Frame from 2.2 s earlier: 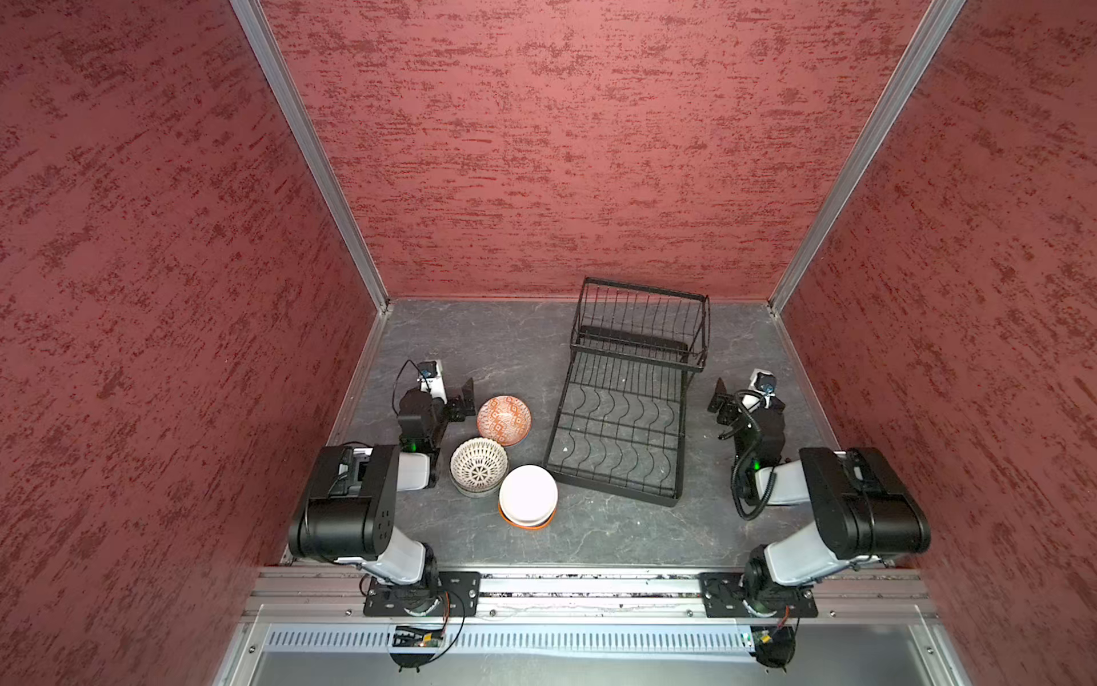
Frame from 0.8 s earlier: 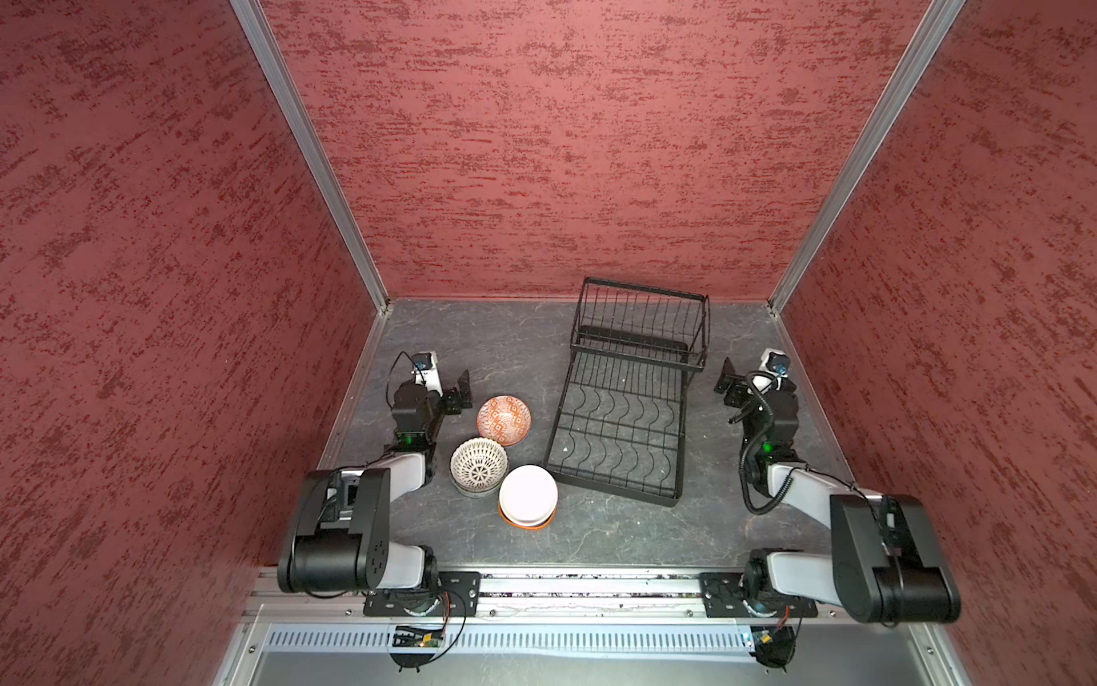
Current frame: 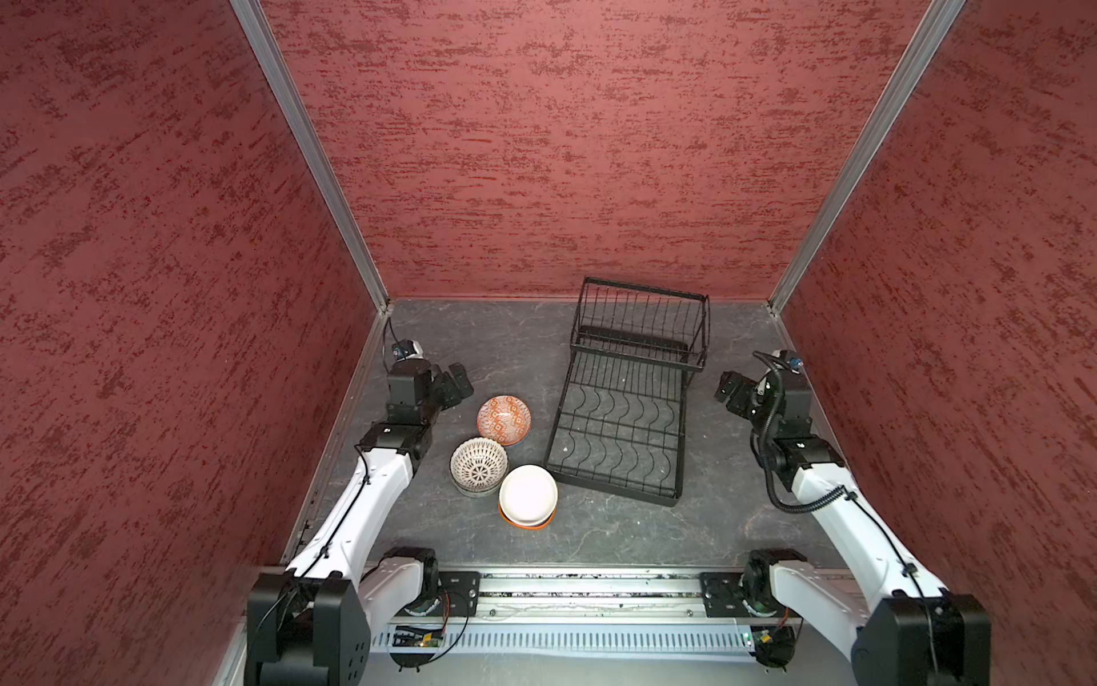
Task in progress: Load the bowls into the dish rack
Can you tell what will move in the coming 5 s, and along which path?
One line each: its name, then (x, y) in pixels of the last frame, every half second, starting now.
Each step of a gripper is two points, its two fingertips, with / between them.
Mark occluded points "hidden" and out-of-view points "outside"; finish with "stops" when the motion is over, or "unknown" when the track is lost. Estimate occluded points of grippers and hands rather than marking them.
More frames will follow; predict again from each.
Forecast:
robot's left gripper: (422, 385)/(462, 368) (448, 410)/(489, 393) (471, 429)/(515, 419) (476, 445)/(520, 437) (478, 450)/(523, 443) (477, 454)/(523, 448) (489, 472)/(530, 473) (505, 481)/(531, 482) (510, 480)/(527, 481) (515, 483)/(522, 483) (515, 482)/(517, 482)
robot's right gripper: (723, 374)/(762, 392) (705, 400)/(743, 418) (686, 418)/(723, 435) (678, 431)/(716, 446) (686, 427)/(725, 442) (693, 418)/(732, 434) (688, 402)/(727, 417) (682, 416)/(717, 429) (679, 418)/(714, 430) stops

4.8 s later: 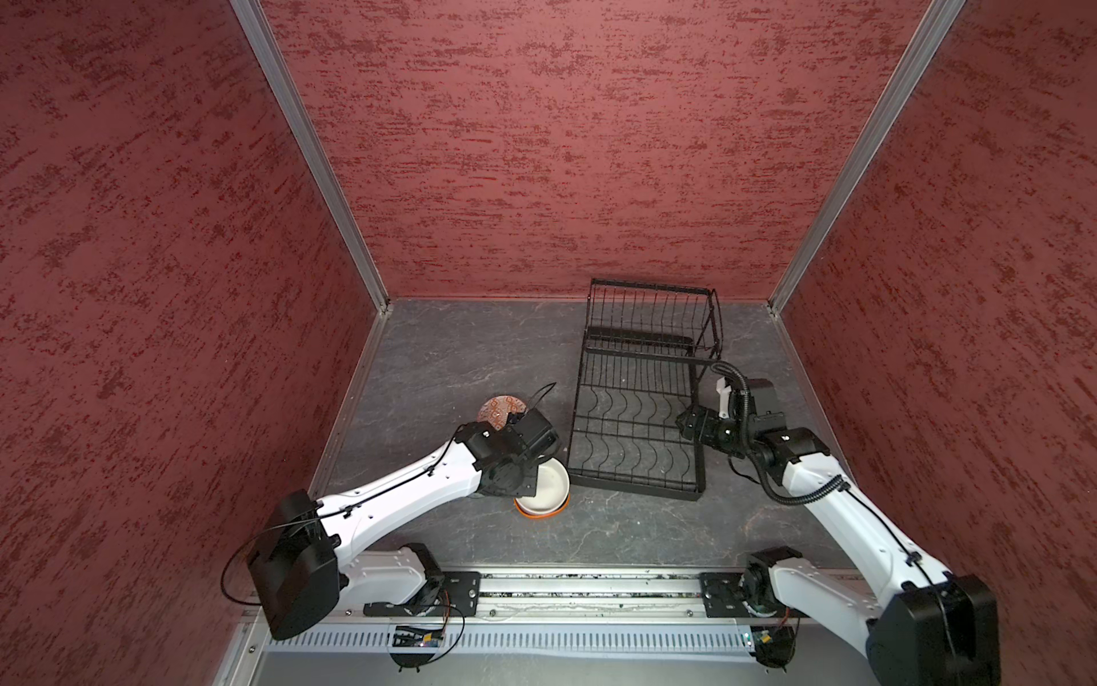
white bowl: (542, 485) (545, 477) (568, 458) (583, 435) (590, 423) (594, 421) (597, 418) (599, 420) (607, 425) (620, 422) (637, 404)
robot's left gripper: (515, 484)/(518, 484) (517, 477)/(520, 477) (543, 459)/(546, 459) (560, 438)/(562, 438) (567, 426)/(569, 426) (573, 426)/(575, 426) (577, 424)/(579, 423) (578, 425)/(580, 424) (574, 422)/(592, 417) (564, 422)/(598, 414) (533, 410)/(572, 405)
robot's right gripper: (675, 420)/(710, 432) (670, 419)/(702, 430) (652, 416)/(680, 425) (627, 413)/(650, 418) (608, 423)/(632, 426) (600, 421)/(621, 423) (600, 423)/(616, 425) (602, 423)/(615, 426) (608, 431)/(622, 434) (620, 431)/(637, 434) (632, 407)/(653, 407)

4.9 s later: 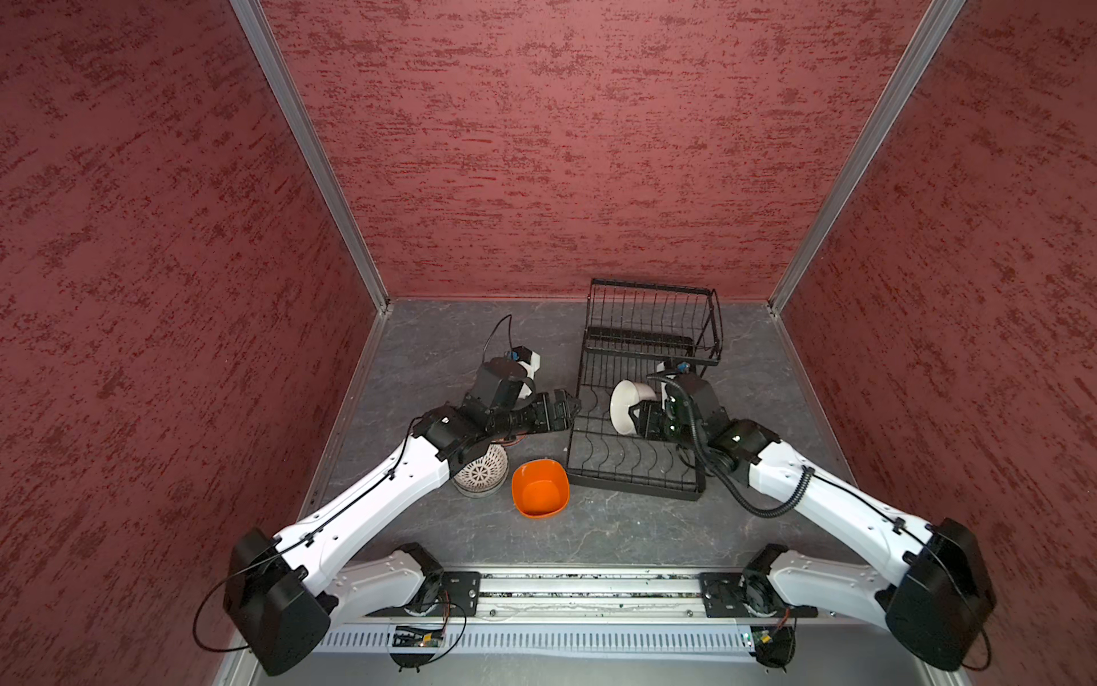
white bowl: (634, 406) (644, 396) (646, 388) (648, 382) (650, 379) (658, 369) stops
robot's left gripper: (542, 410)/(581, 406) (510, 417)/(550, 410) (497, 419)/(537, 411) (494, 424)/(533, 414) (493, 427)/(531, 418) stops
robot's right gripper: (629, 411)/(650, 412) (636, 411)/(659, 407) (642, 402)/(663, 394) (638, 391)/(656, 380) (642, 392)/(657, 380) (653, 381)/(666, 369) (658, 375)/(668, 363) (657, 375)/(670, 363) (652, 381)/(675, 361) (648, 385)/(676, 366) (641, 388)/(671, 370)

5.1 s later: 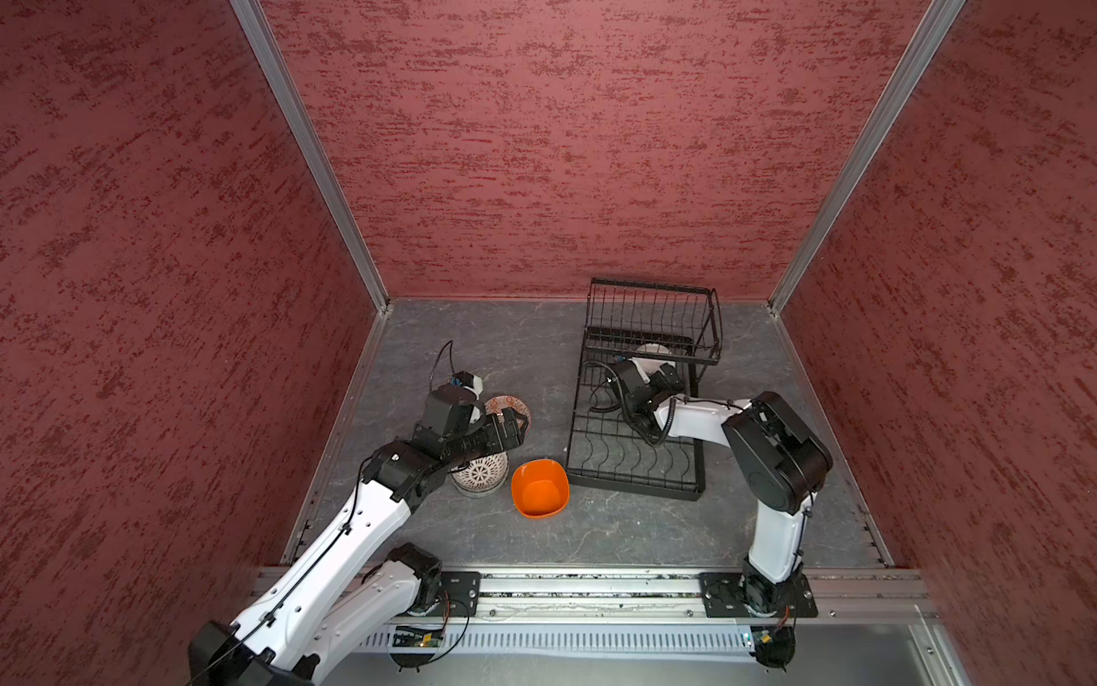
robot's left gripper: (488, 432)/(527, 421) (486, 436)/(525, 424) (482, 445)/(522, 433) (482, 448)/(522, 436) (481, 449)/(522, 437) (481, 462)/(523, 450) (481, 485)/(527, 476) (493, 501)/(533, 494) (500, 509)/(528, 502) (507, 504)/(523, 500) (514, 501)/(517, 501)
robot's right gripper: (641, 389)/(671, 370) (626, 394)/(662, 378) (610, 412)/(646, 400) (602, 424)/(637, 412) (598, 432)/(631, 419) (588, 440)/(616, 423) (585, 450)/(616, 432) (597, 436)/(636, 428) (605, 439)/(644, 431) stops

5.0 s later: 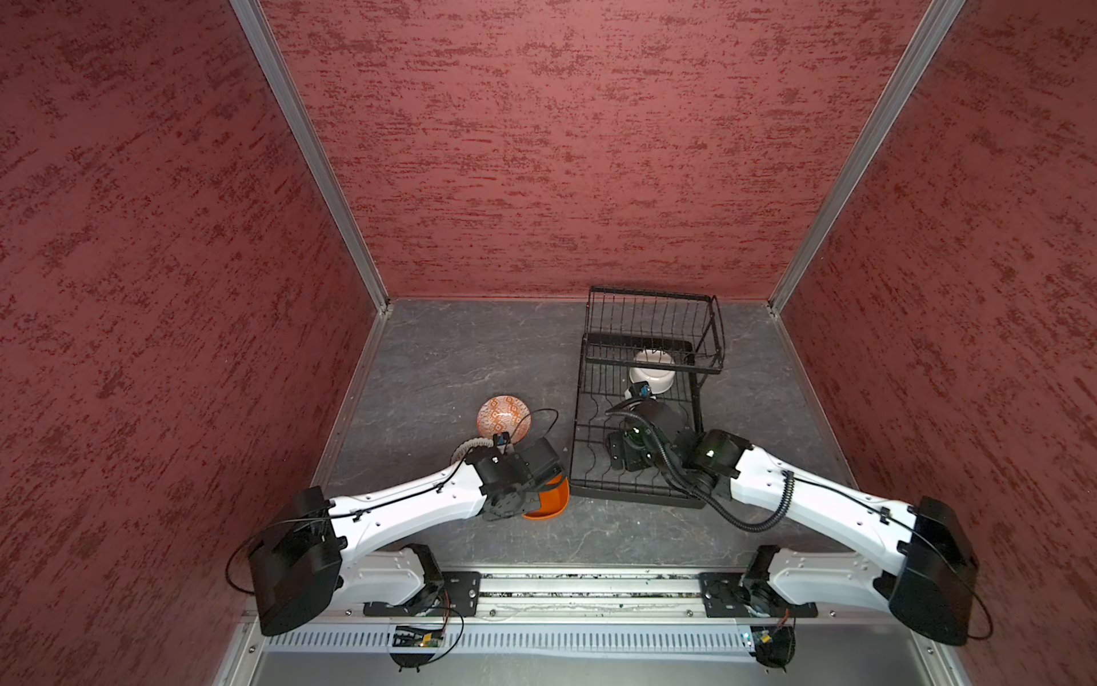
orange square bowl: (542, 490) (543, 488) (543, 485) (552, 480) (574, 461) (582, 439) (588, 421) stops
robot's left gripper: (514, 501)/(517, 501) (515, 500)/(516, 500) (515, 492)/(517, 492) (523, 485)/(525, 485) (549, 464)/(550, 464) (558, 440)/(560, 439) (571, 428)/(572, 427) stops
robot's right gripper: (605, 444)/(644, 435) (596, 446)/(634, 434) (590, 445)/(627, 433) (587, 434)/(624, 424) (591, 428)/(625, 418) (591, 428)/(624, 420) (586, 429)/(616, 421) stops

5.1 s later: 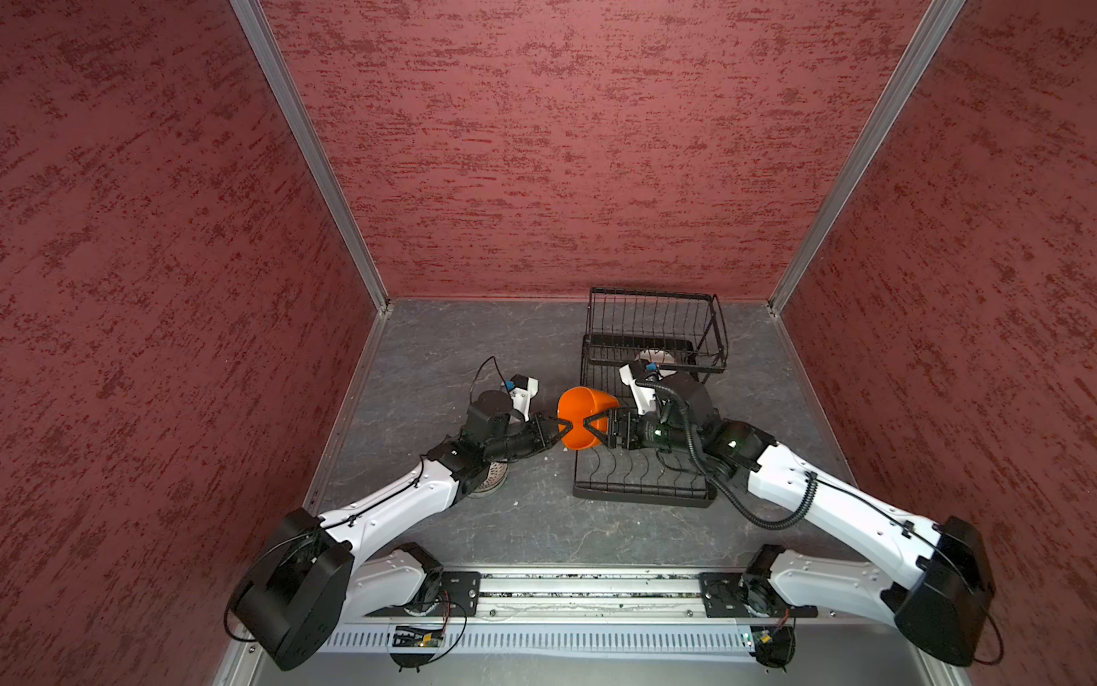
orange square bowl: (588, 418) (586, 420) (591, 420) (607, 422) (626, 425) (633, 420) (629, 407) (625, 394) (621, 388) (618, 380) (620, 369)
robot's left gripper: (571, 426)/(572, 426) (570, 428)/(573, 426) (573, 427)/(578, 424) (573, 426)/(584, 420) (560, 422)/(585, 412) (517, 410)/(549, 405) (493, 423)/(528, 417) (487, 424)/(522, 417) (485, 427)/(520, 419) stops
robot's right gripper: (583, 425)/(608, 422) (584, 427)/(609, 424) (589, 426)/(615, 424) (599, 428)/(627, 426) (621, 435)/(653, 430) (622, 428)/(655, 419) (617, 424)/(647, 407) (612, 412)/(641, 392) (609, 408)/(634, 388) (608, 397)/(632, 377) (614, 388)/(636, 369)

